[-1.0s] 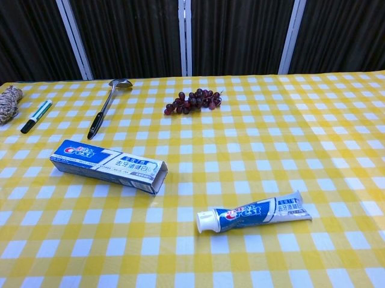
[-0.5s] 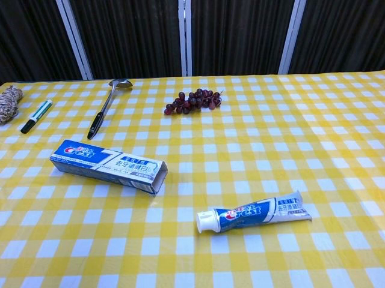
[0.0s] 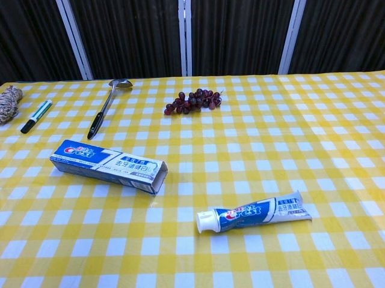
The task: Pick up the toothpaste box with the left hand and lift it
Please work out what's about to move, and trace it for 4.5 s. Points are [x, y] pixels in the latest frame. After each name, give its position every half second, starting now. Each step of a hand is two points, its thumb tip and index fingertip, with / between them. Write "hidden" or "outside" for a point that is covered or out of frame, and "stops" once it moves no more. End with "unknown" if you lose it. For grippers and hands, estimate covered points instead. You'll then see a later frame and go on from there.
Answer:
blue and white toothpaste box: [109, 167] [109, 167] [109, 167] [109, 167] [109, 163] [103, 136] [91, 76] [84, 25] [81, 17] [98, 74]
blue and white toothpaste tube: hidden hidden hidden hidden hidden hidden hidden [164, 83] [205, 124] [204, 124]
left robot hand: outside [10, 158]/[48, 107] [47, 167]/[84, 124] [74, 179]/[106, 140] [83, 170]/[93, 150] [79, 146]/[84, 125] [63, 82]/[70, 58] [47, 17]/[62, 0] [37, 0]/[60, 0] [58, 72]/[82, 50]

